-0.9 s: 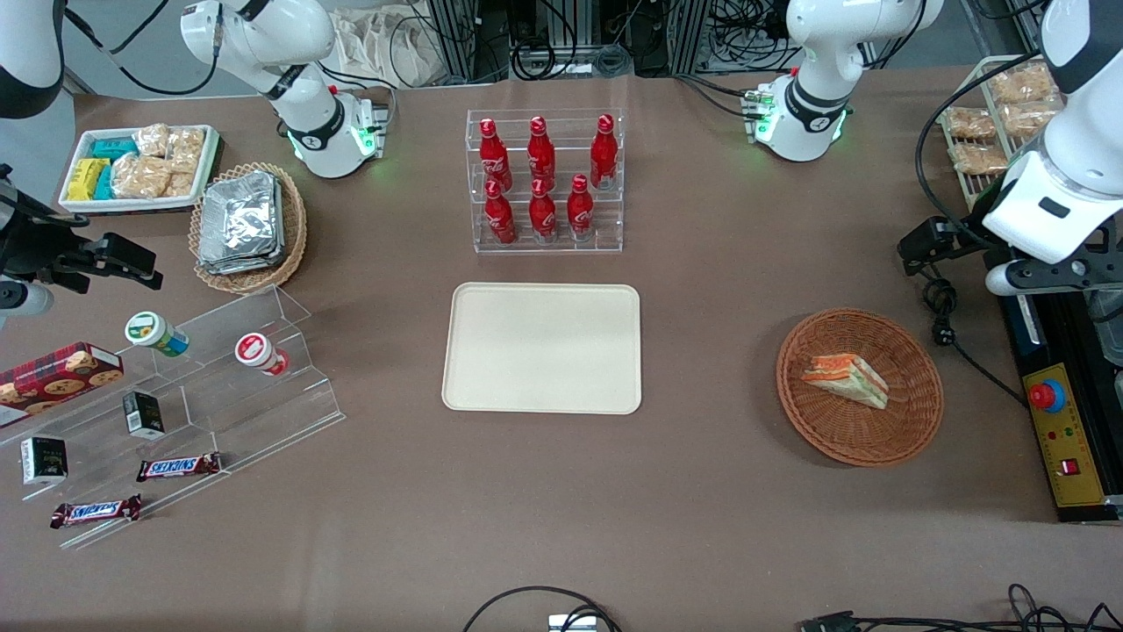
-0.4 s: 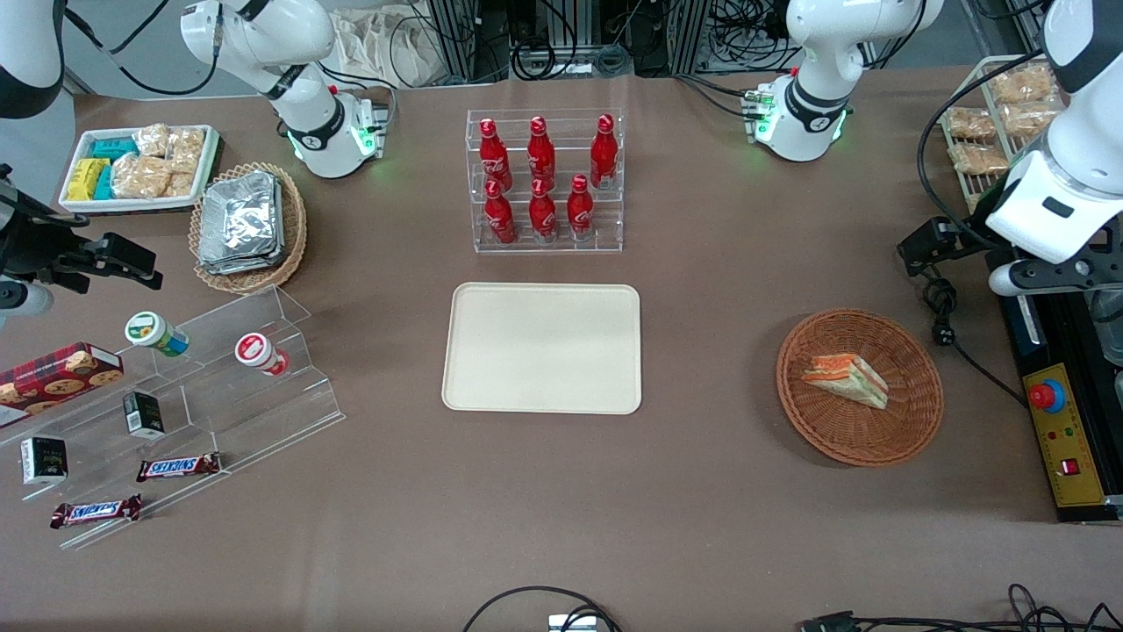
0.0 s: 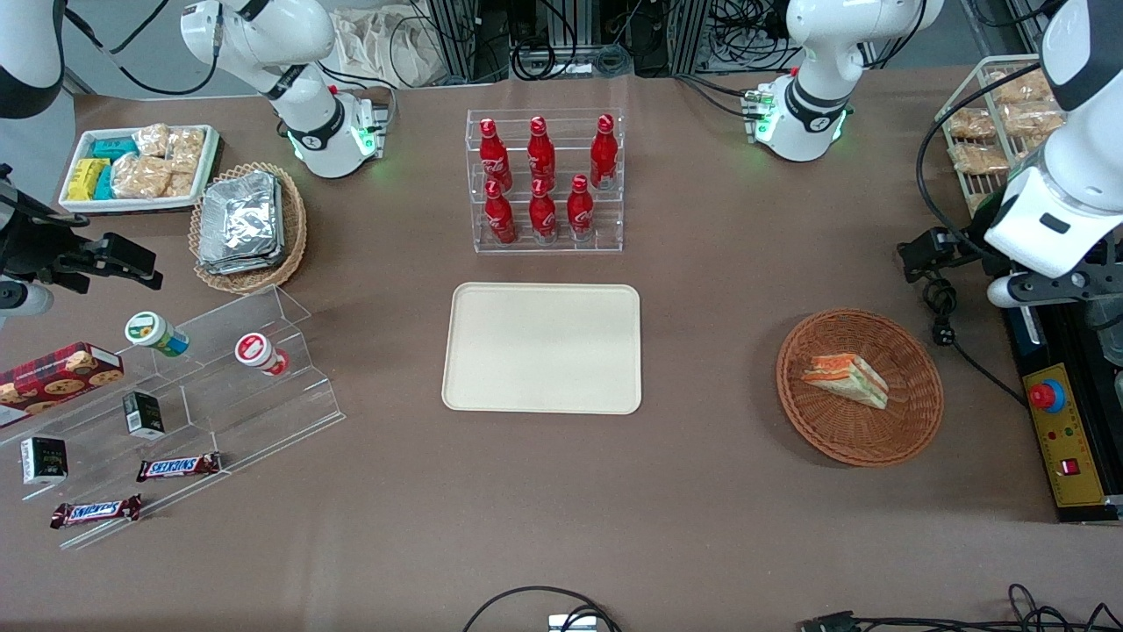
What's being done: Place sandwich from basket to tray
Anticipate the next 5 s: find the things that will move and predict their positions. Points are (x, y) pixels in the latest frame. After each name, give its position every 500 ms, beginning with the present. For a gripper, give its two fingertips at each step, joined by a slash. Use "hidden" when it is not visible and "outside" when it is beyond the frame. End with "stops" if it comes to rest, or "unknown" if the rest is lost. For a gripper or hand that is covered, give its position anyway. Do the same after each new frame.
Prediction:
wrapped triangular sandwich: (848, 379) (848, 379) (848, 379) (848, 379) (848, 379) (848, 379) (848, 379) (850, 377) (853, 374) (857, 357) (862, 339)
gripper: (910, 277)/(982, 269) (919, 319)/(968, 283) (904, 367)/(935, 319) (882, 392)/(897, 342) (855, 386)/(867, 338) (844, 383)/(856, 337) (841, 387)/(853, 345) (841, 379)/(846, 361) (847, 372)/(852, 360) (879, 351)/(886, 343) (890, 331)/(900, 327)

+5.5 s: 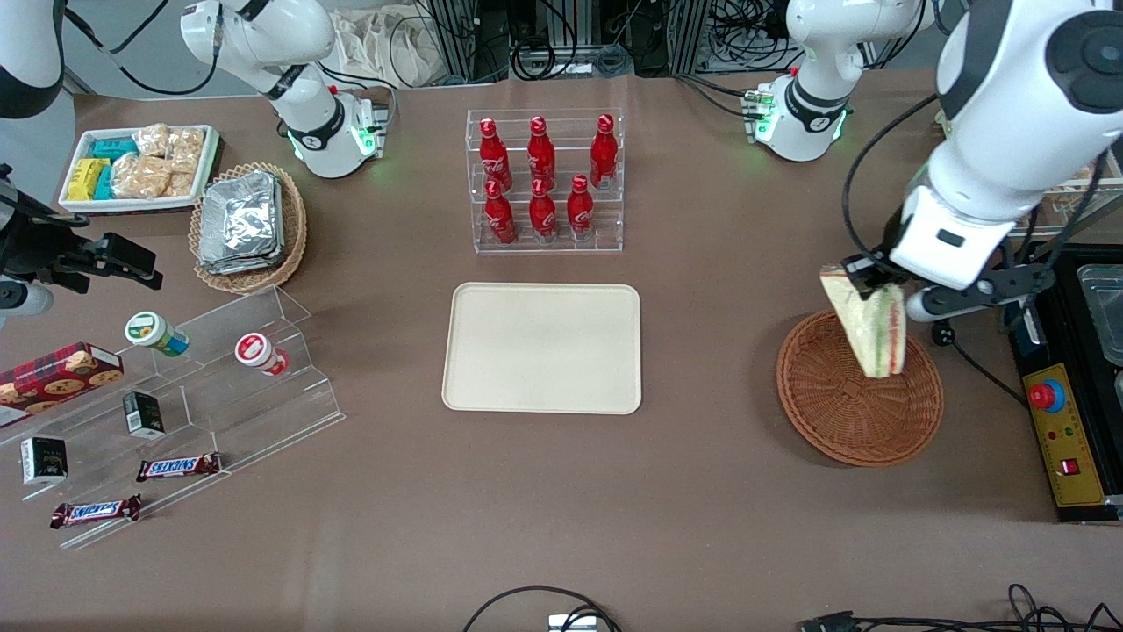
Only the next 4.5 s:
wrapped triangular sandwich: (867, 321) (739, 329) (651, 348) (620, 353) (614, 350) (616, 358) (614, 358) (614, 354) stops
gripper: (861, 295)/(873, 292) (736, 282)/(748, 281) (635, 305)/(645, 305) (611, 318)/(621, 318) (612, 317)/(621, 317) (607, 327)/(625, 327) (590, 329)/(637, 325) (619, 326)/(672, 315) (726, 303)/(788, 292) (810, 296)/(876, 286)

